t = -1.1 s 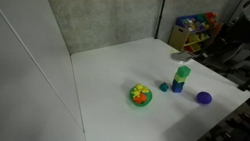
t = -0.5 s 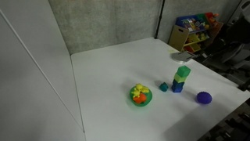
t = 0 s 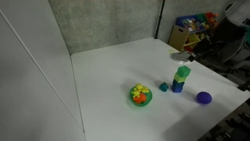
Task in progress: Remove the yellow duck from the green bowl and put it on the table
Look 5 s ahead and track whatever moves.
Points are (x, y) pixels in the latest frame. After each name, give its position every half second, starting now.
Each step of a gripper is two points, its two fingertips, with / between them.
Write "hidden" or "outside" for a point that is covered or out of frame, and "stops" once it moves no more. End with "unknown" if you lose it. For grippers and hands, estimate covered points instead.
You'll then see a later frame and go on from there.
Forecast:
yellow duck: (142, 89) (142, 89) (142, 89) (142, 89) (142, 89) (142, 89) (142, 89) (140, 87) (139, 83) (147, 77) (156, 80)
gripper: (203, 59)/(191, 61) (186, 63)/(174, 64) (172, 71)/(160, 72) (161, 78)/(149, 80) (154, 84)/(144, 86) (151, 89)/(141, 92) (148, 90)/(140, 93) (146, 90)/(141, 92) (144, 86)/(139, 87) (153, 79)/(147, 80) (165, 77)/(157, 78)

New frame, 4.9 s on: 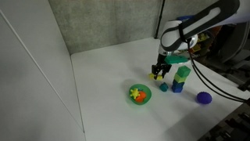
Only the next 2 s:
yellow duck: (155, 77) (157, 89) (159, 96) stops
gripper: (162, 78)/(156, 79) (170, 73)/(159, 74) (178, 66)/(166, 67) (191, 57)/(178, 58) (203, 50)/(189, 52)

